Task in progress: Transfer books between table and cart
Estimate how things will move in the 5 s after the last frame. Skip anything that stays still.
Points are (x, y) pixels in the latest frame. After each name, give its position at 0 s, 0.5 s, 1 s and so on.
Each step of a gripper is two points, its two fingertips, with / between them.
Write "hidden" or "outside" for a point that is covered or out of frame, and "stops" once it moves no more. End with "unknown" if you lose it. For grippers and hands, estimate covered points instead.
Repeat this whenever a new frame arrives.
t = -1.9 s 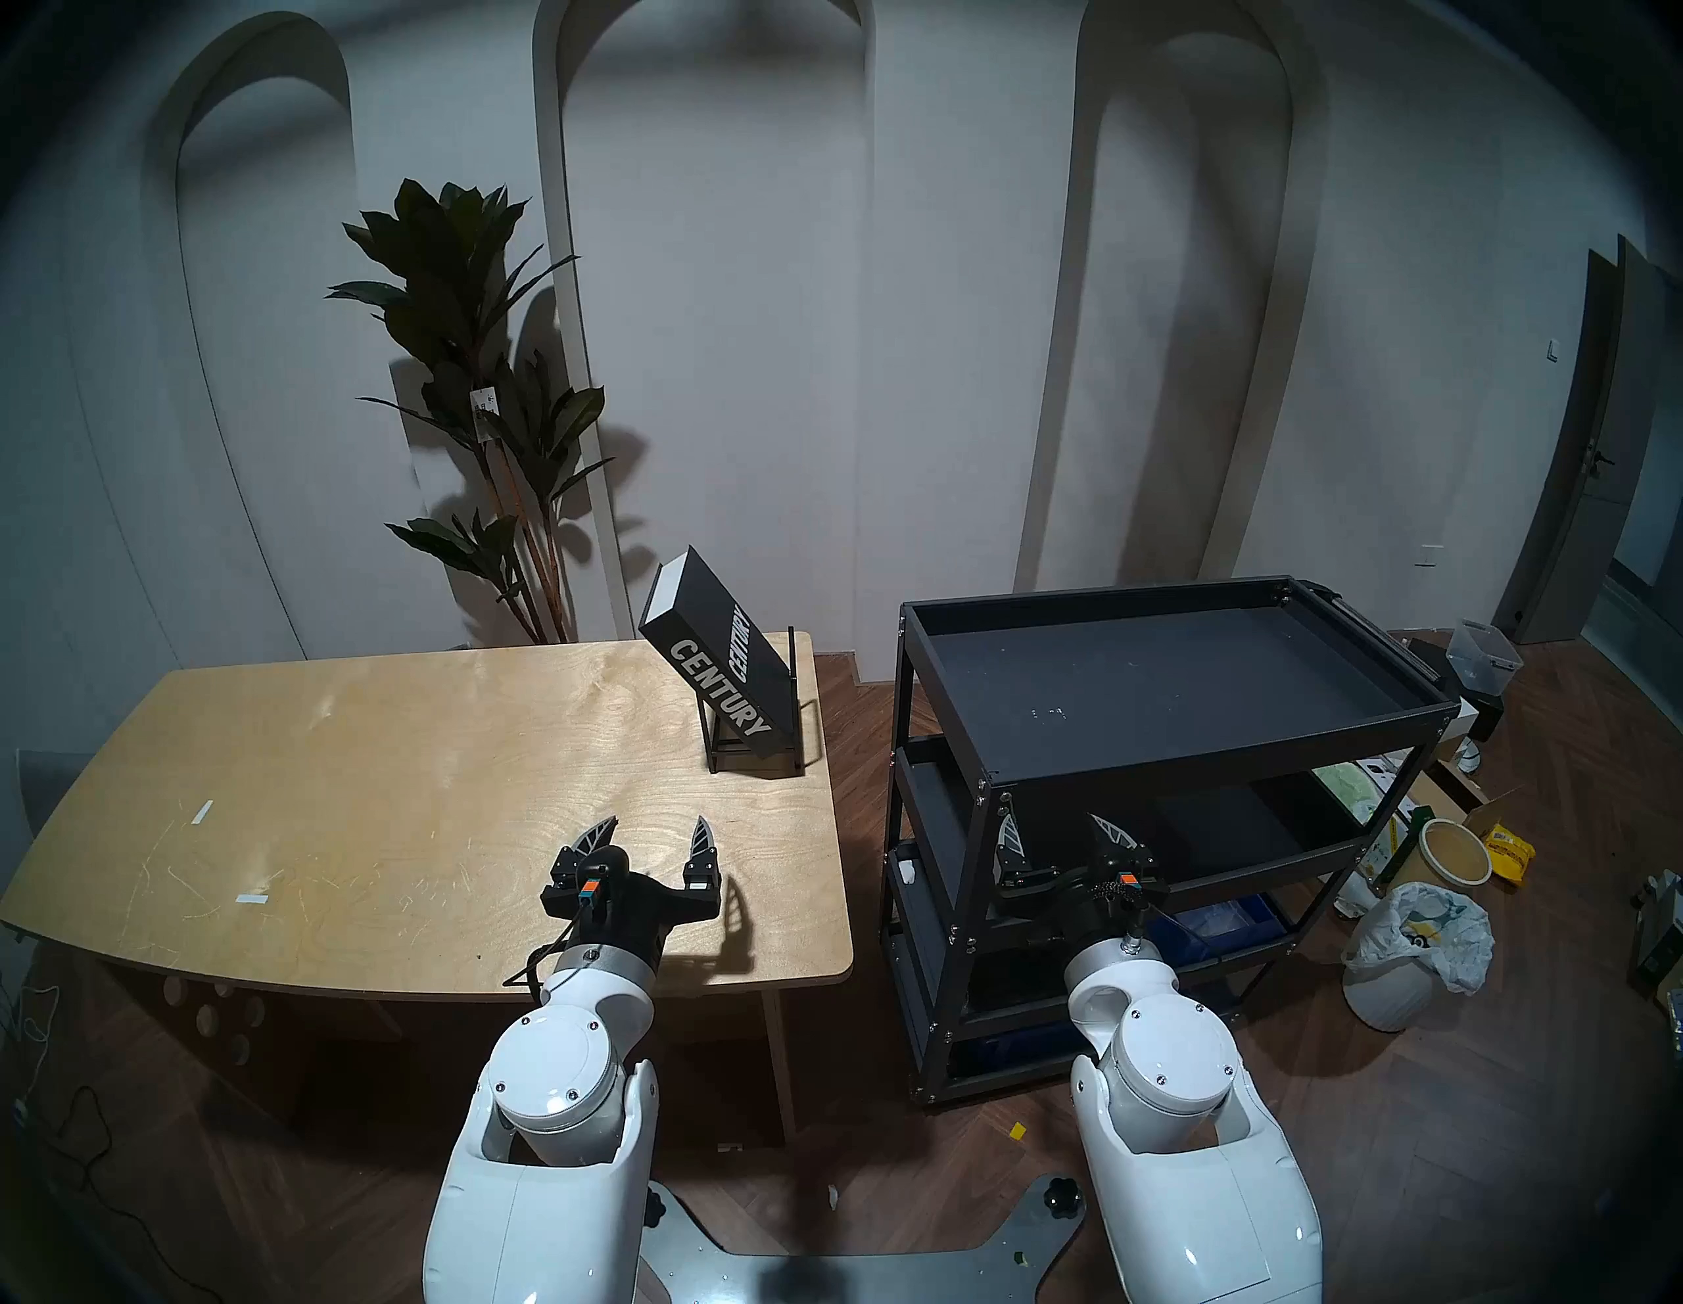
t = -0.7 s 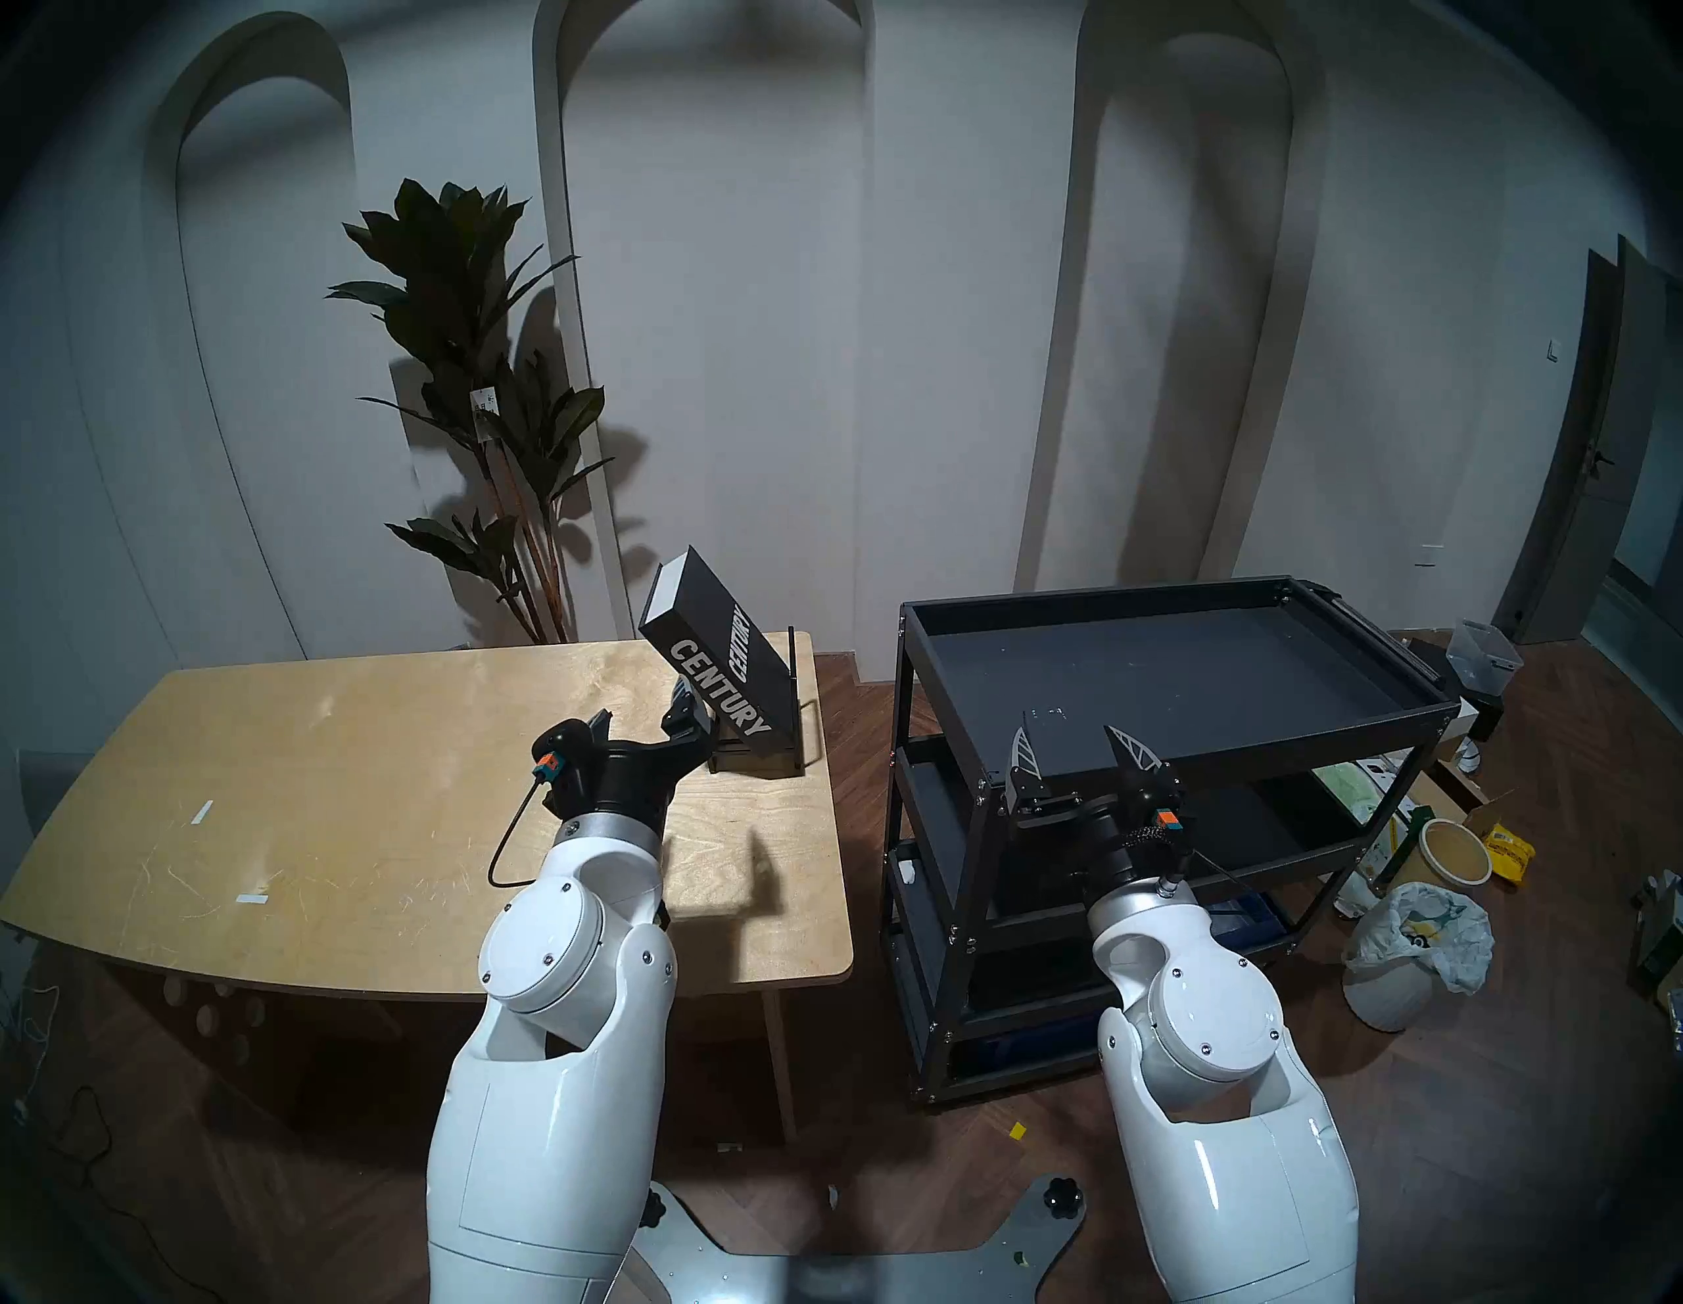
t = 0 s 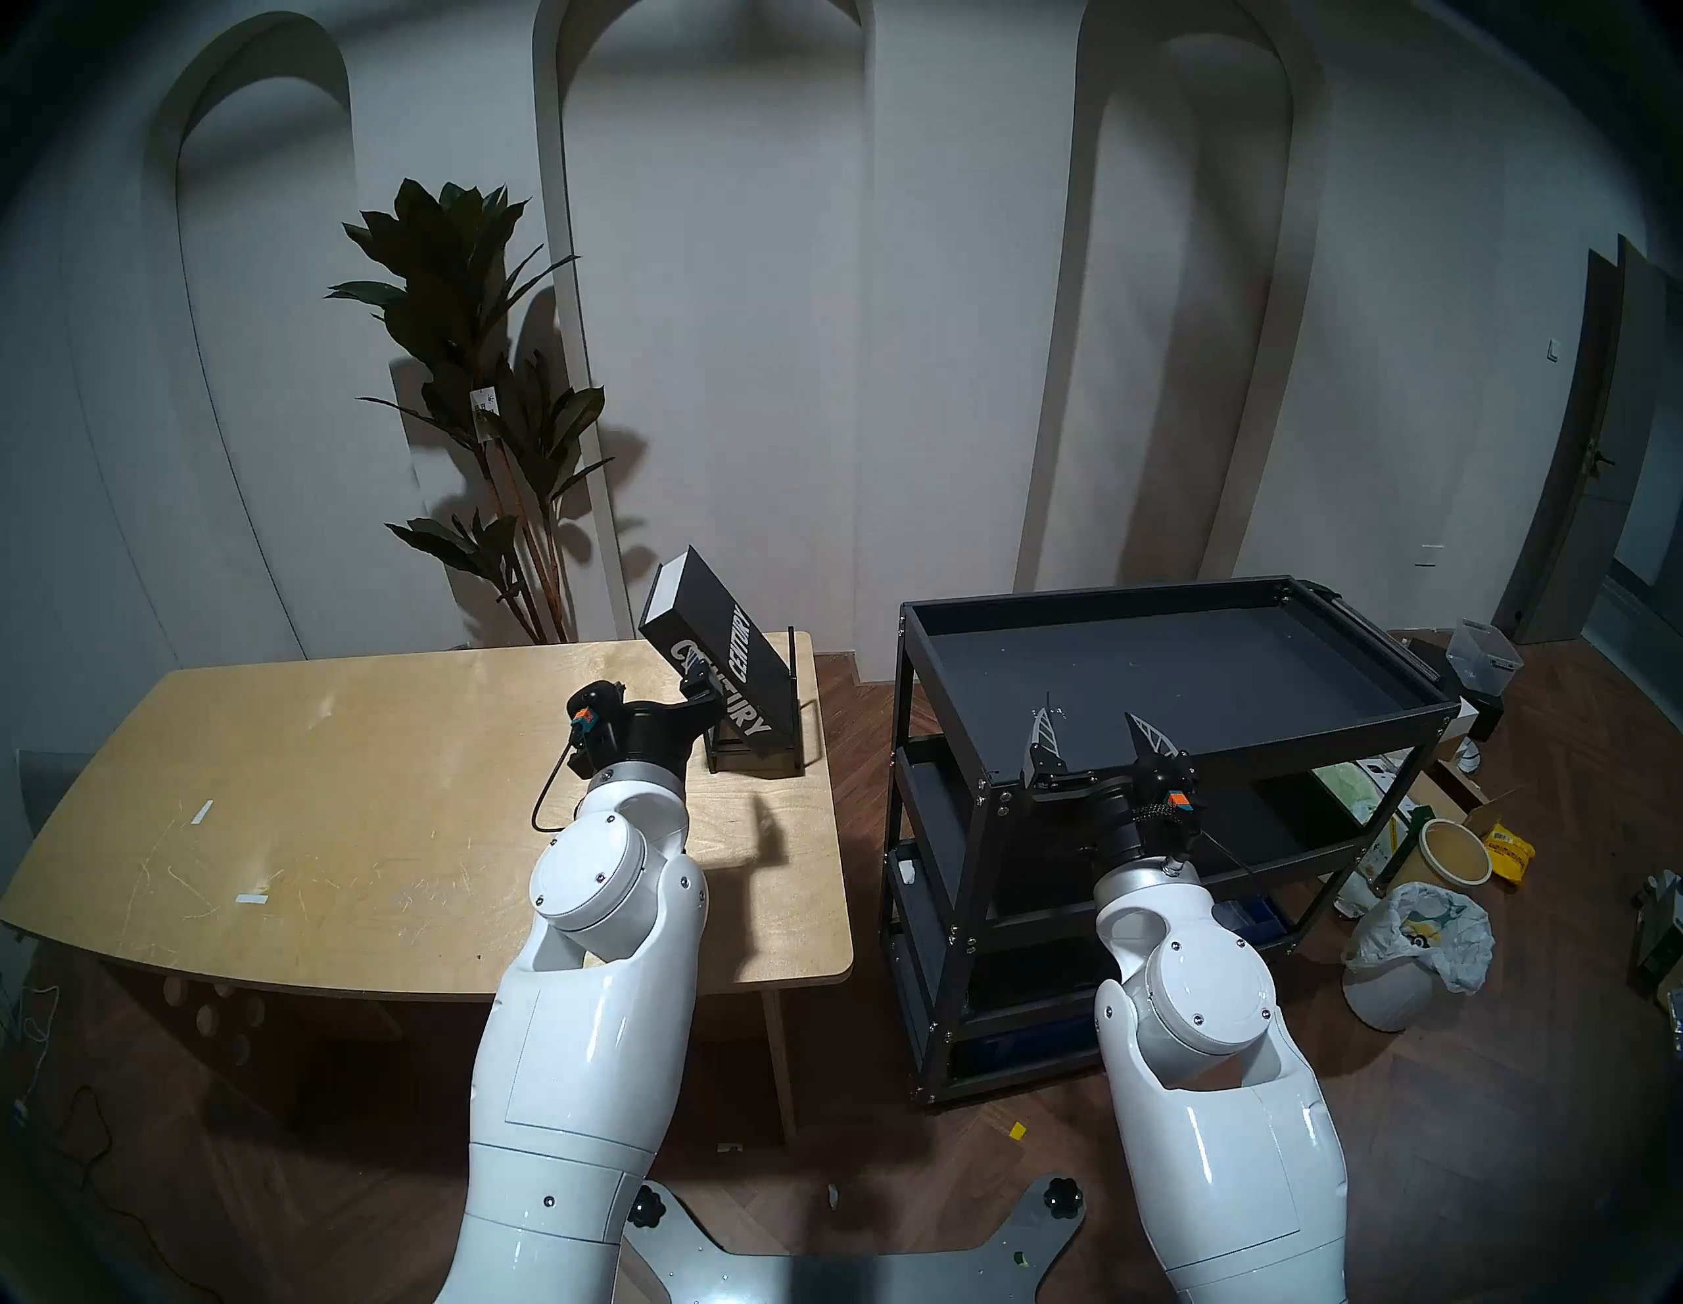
black CENTURY book: (718, 652) (718, 652) (718, 651) (718, 650) (718, 649) (718, 649) (718, 649) (718, 649) (716, 648) (717, 625) (707, 585)
robot's left gripper: (613, 686)/(682, 654) (617, 664)/(685, 634) (611, 641)/(676, 610) (625, 620)/(688, 586) (633, 630)/(694, 597) (630, 609)/(691, 578) (627, 607)/(684, 573) (636, 610)/(691, 575) (651, 607)/(684, 585) (656, 586)/(686, 566) (637, 540)/(671, 519)
robot's right gripper: (1113, 713)/(1033, 710) (1111, 712)/(1032, 707) (1110, 706)/(1030, 701) (1110, 706)/(1030, 701) (1113, 704)/(1032, 699) (1115, 704)/(1035, 697) (1117, 699)/(1037, 691) (1128, 682)/(1047, 671) (1136, 681)/(1056, 669) (1135, 680)/(1054, 670) (1056, 647)/(970, 664)

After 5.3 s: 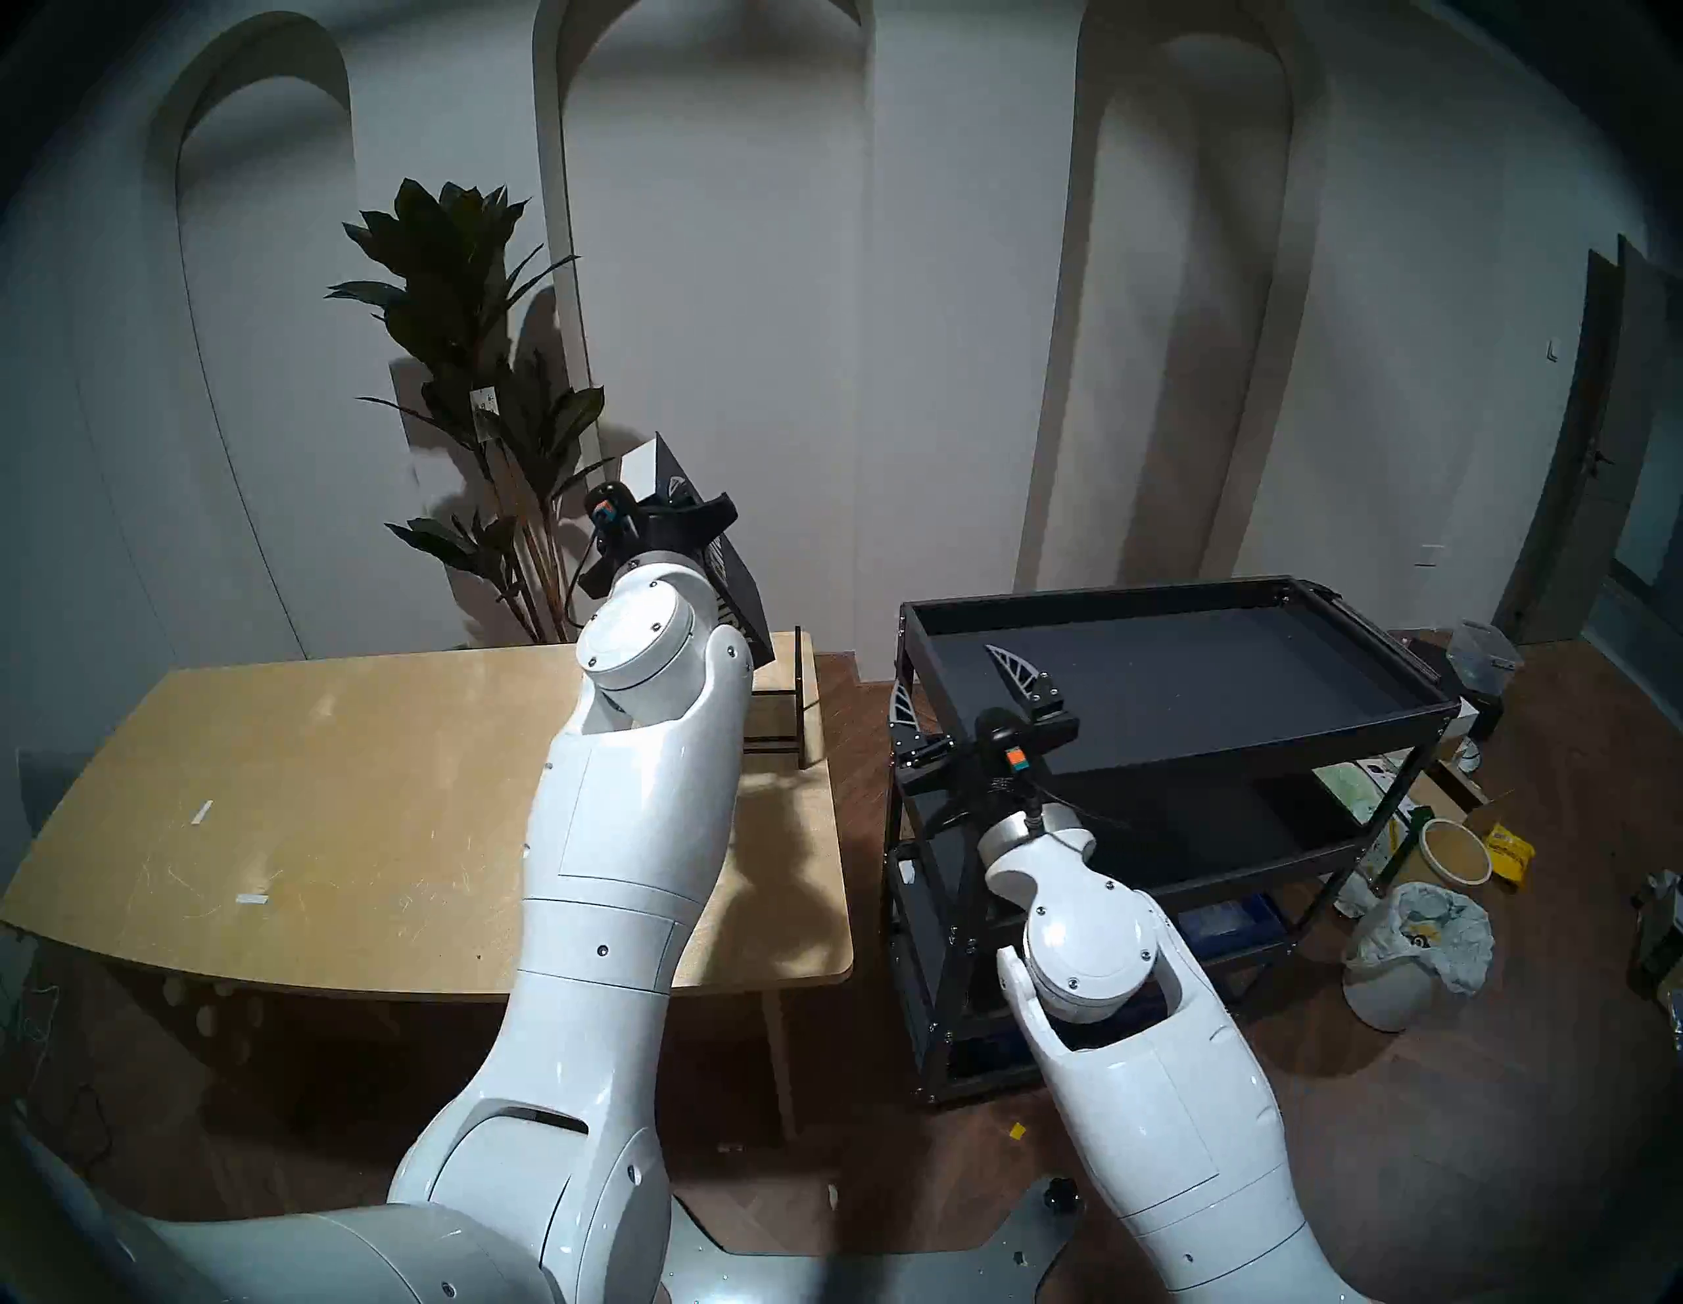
black CENTURY book: (697, 560) (721, 552) (745, 543) (767, 550) (779, 567) (783, 574) (786, 578) (788, 583) (804, 564) (823, 540) (841, 515)
robot's left gripper: (624, 507)/(661, 486) (648, 472)/(691, 450) (690, 477)/(736, 458) (712, 478)/(758, 462) (737, 495)/(782, 481) (738, 502)/(782, 489) (745, 505)/(790, 494) (744, 510)/(789, 502) (753, 505)/(798, 498) (768, 489)/(821, 483) (841, 377)/(944, 364)
robot's right gripper: (983, 647)/(900, 675) (901, 659)/(824, 692) (850, 653)/(773, 679) (836, 654)/(763, 671) (826, 628)/(753, 645) (827, 612)/(754, 628) (817, 612)/(744, 624) (817, 602)/(745, 611) (811, 599)/(738, 607) (798, 595)/(757, 599) (832, 553)/(793, 554)

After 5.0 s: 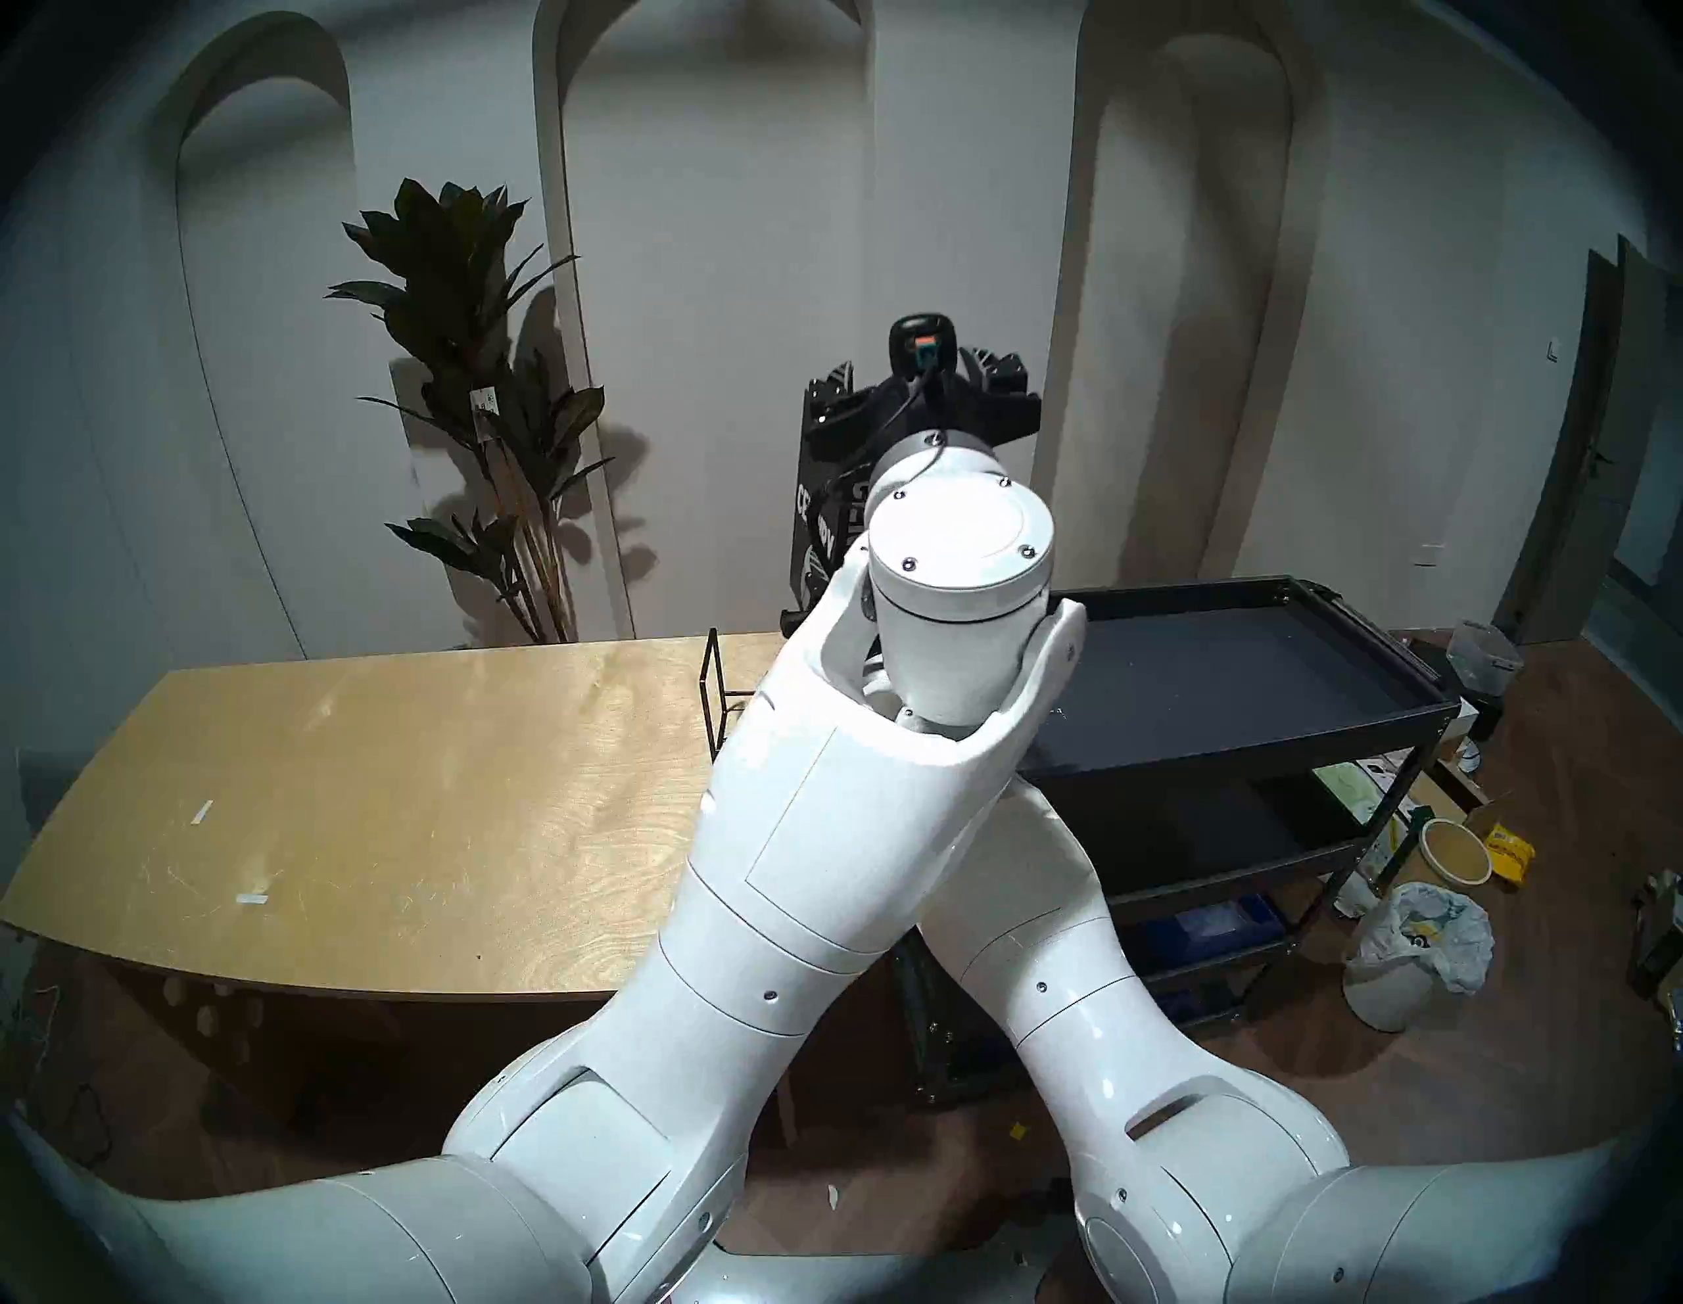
black CENTURY book: (841, 515) hidden (1032, 503) (1015, 560) (996, 584) (1006, 595) (1018, 605) (1018, 609) stops
robot's left gripper: (841, 377)/(944, 364) (804, 263)/(928, 235) (608, 403)/(711, 377) (505, 548)/(592, 531) (499, 589)/(581, 577) (493, 595)/(576, 585) (486, 606)/(569, 596) (489, 614)/(572, 604) stops
robot's right gripper: (832, 553)/(793, 554) (942, 511)/(903, 508) (1032, 526)/(995, 522) (1020, 584)/(986, 583) (998, 605)/(966, 612) (1017, 614)/(986, 620) (1015, 637)/(985, 641) (1013, 649)/(983, 653) (1012, 658)/(981, 661) stops

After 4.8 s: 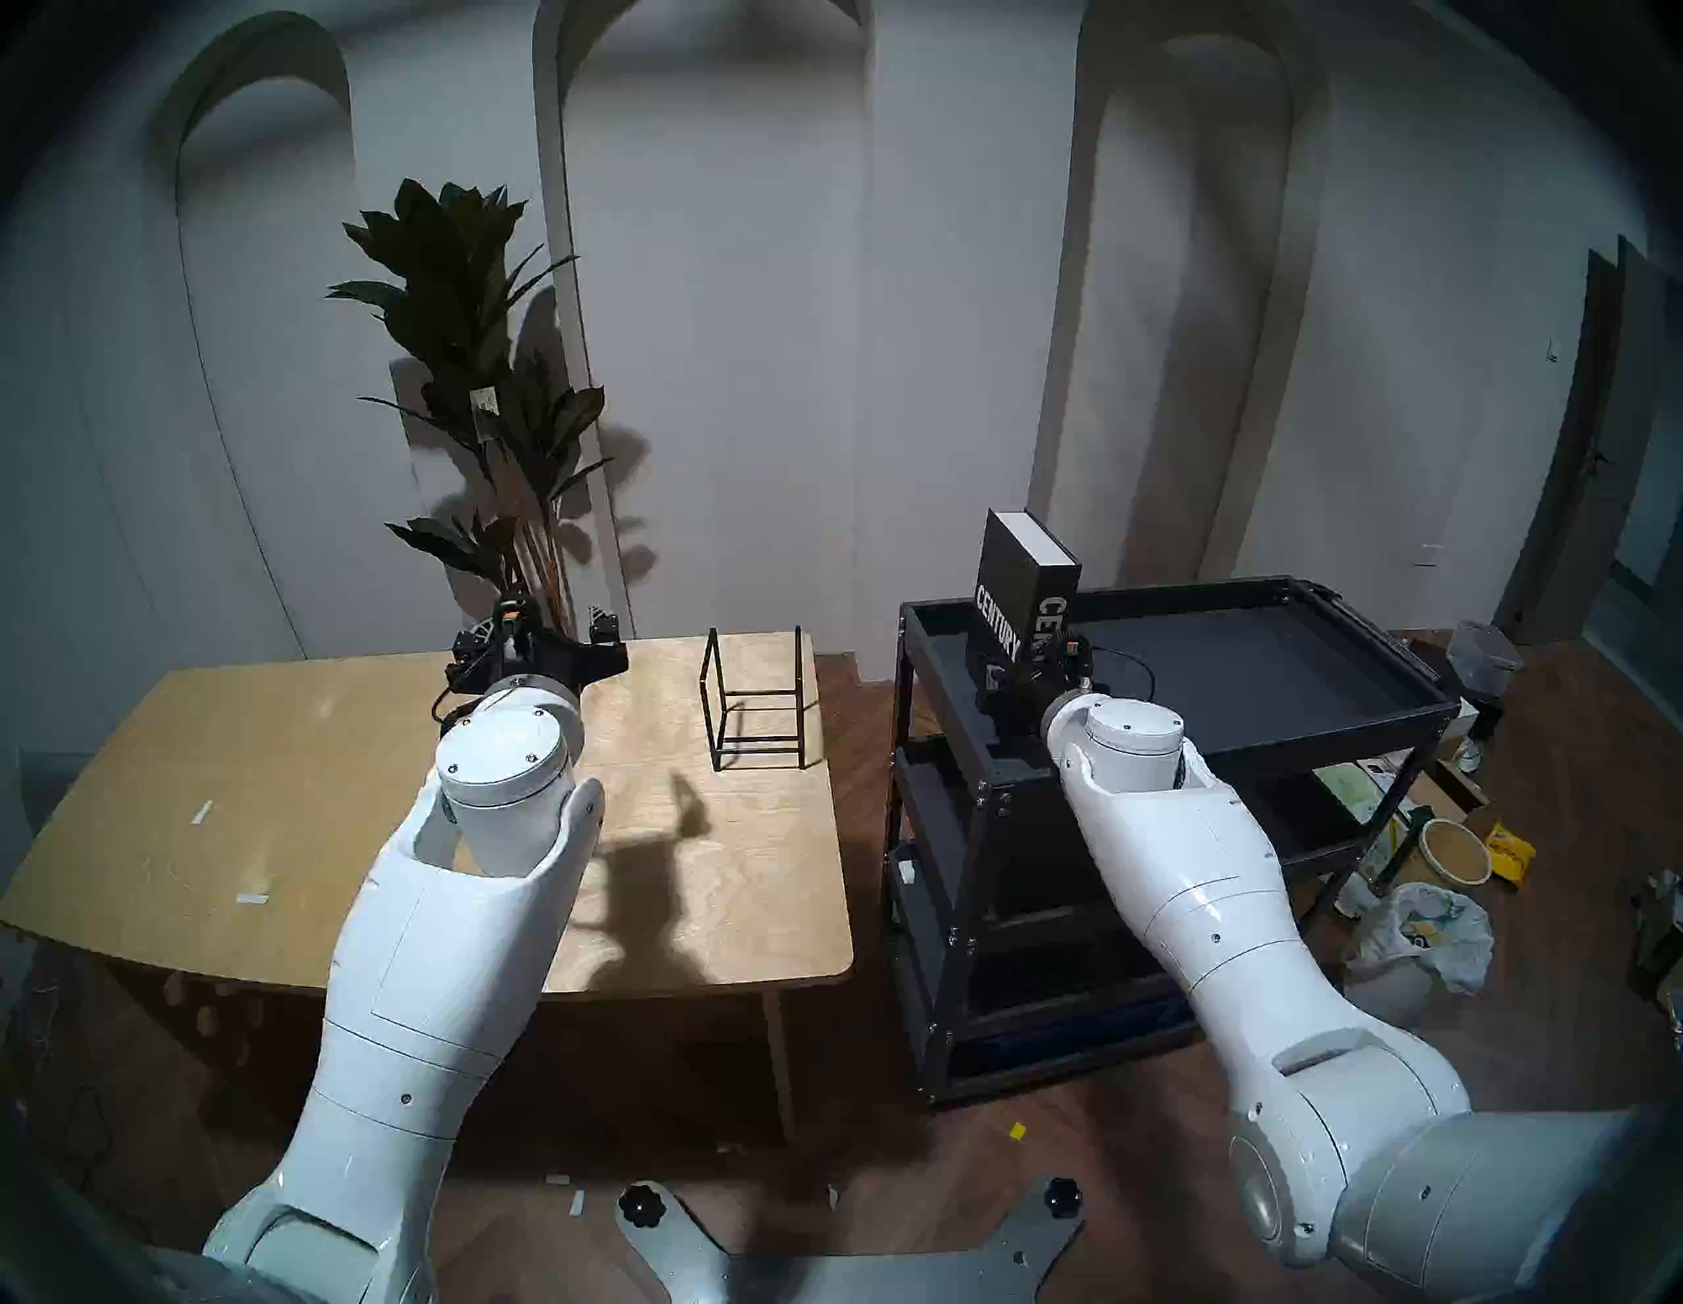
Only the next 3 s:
robot's right gripper: (1012, 666)/(981, 668) (1010, 671)/(978, 673) (1031, 675)/(971, 679) (1048, 656)/(986, 658) (1072, 619)/(1007, 616) (1070, 613)/(1004, 608) (1065, 628)/(998, 623)

